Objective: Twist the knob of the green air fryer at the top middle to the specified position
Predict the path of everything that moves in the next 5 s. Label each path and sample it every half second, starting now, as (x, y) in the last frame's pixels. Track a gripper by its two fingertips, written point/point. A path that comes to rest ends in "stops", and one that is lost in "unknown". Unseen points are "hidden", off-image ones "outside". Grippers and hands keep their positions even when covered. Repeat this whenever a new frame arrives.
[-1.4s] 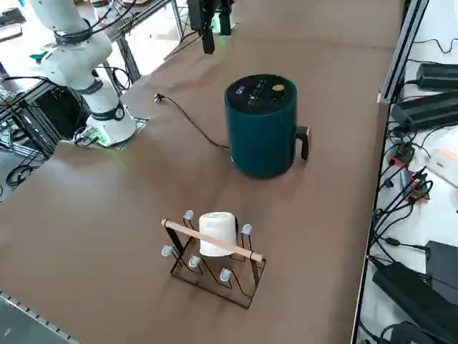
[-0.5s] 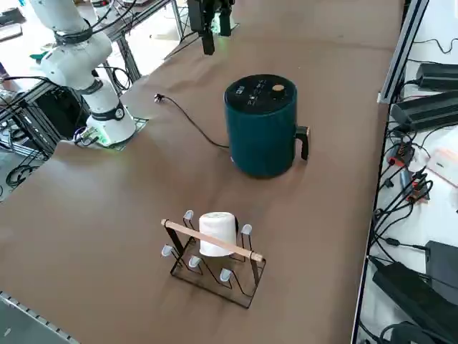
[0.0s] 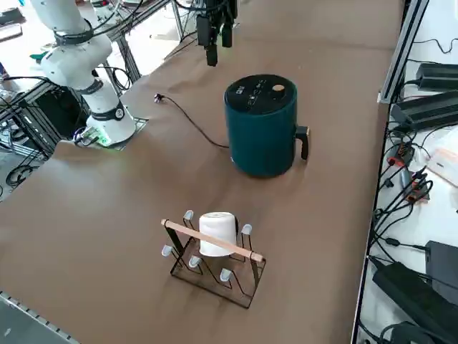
black robot gripper: (213, 65)/(227, 47) (232, 76)/(245, 58) (251, 88)/(262, 69) (265, 96)/(276, 78) (268, 98)/(278, 80) (271, 100)/(279, 81) (273, 100)/(280, 81) (273, 99)/(281, 81) (274, 98)/(281, 81) stops

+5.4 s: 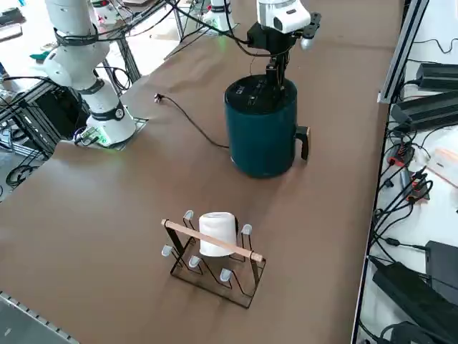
black robot gripper: (276, 95)/(281, 85) (277, 95)/(279, 85) (279, 94)/(277, 85) (281, 94)/(275, 85) (284, 93)/(272, 86) (286, 94)/(270, 84) (290, 94)/(267, 82) (293, 95)/(264, 80) (275, 81)/(261, 66) (258, 68)/(258, 52) (240, 55)/(255, 37)

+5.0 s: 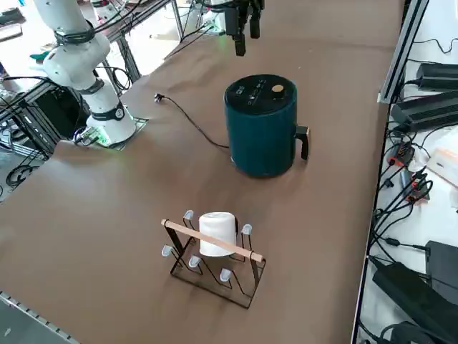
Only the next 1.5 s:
black robot gripper: (240, 55)/(255, 37) (229, 55)/(247, 37) (216, 56)/(237, 38) (209, 57)/(230, 39)

